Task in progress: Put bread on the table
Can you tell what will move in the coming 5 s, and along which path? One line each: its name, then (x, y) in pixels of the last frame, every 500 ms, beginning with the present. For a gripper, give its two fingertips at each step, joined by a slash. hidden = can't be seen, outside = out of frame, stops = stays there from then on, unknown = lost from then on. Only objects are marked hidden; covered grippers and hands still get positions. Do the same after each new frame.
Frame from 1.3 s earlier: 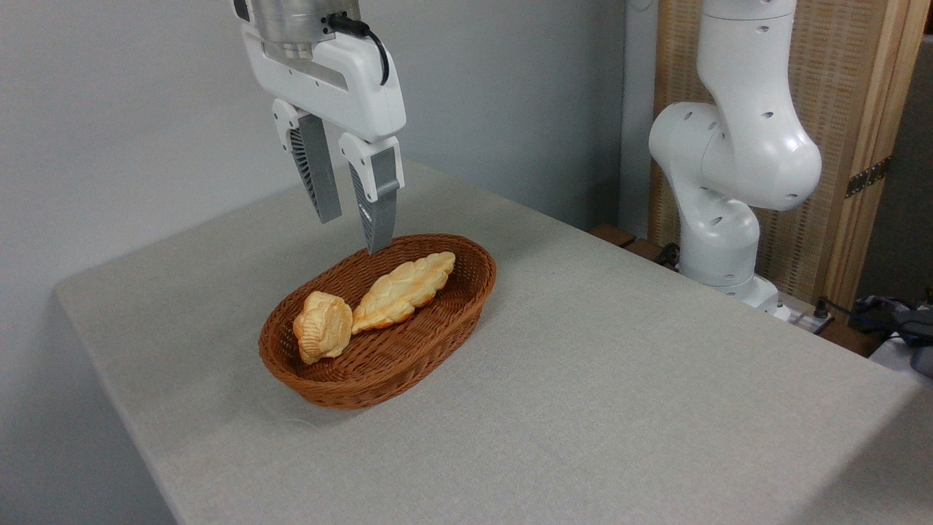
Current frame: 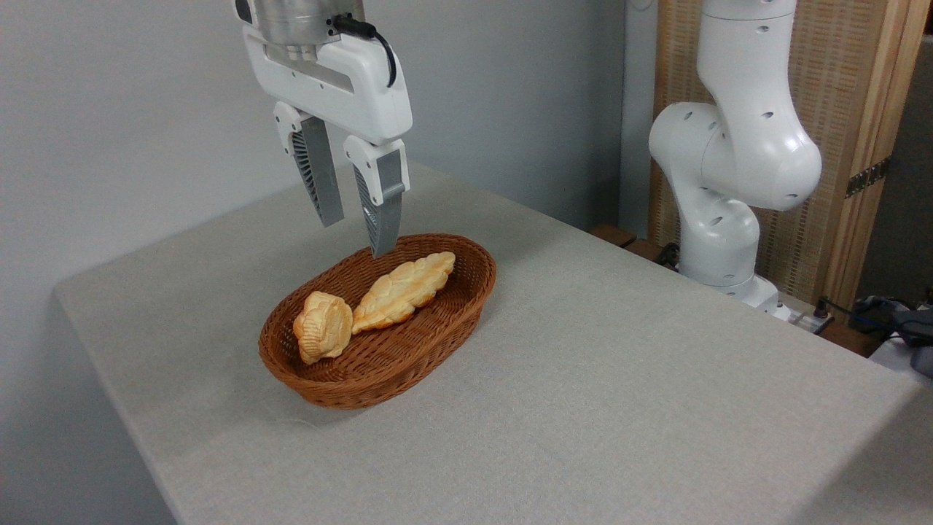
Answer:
robot gripper: (334, 222)/(383, 254) (334, 222)/(383, 254) (333, 221)/(382, 252) (328, 230)/(372, 261) (321, 245)/(357, 278) (315, 263)/(345, 296) (317, 285)/(343, 317) (316, 301)/(339, 333) (313, 307)/(333, 338) (315, 311)/(331, 333) (315, 312)/(329, 331)

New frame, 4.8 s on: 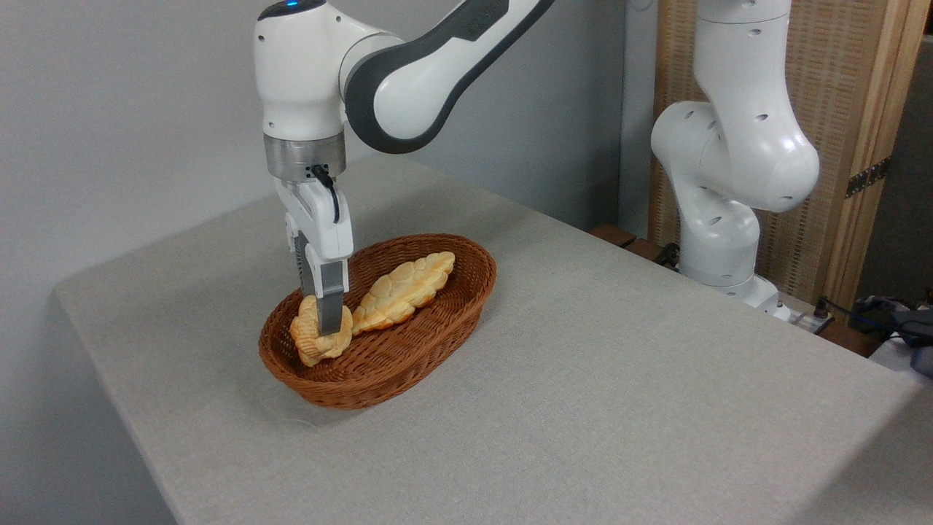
round bread roll: (321, 330) (321, 331) (325, 327) (348, 314) (375, 313) (415, 363) (447, 385) (467, 365) stops
robot gripper: (315, 311)/(331, 332) (316, 314)/(327, 328) (320, 309)/(329, 323) (340, 293)/(350, 308) (362, 281)/(375, 299) (371, 287)/(393, 315) (375, 288)/(405, 326) (374, 283)/(406, 329) (352, 263)/(397, 305) (342, 245)/(393, 281) (344, 244)/(394, 277)

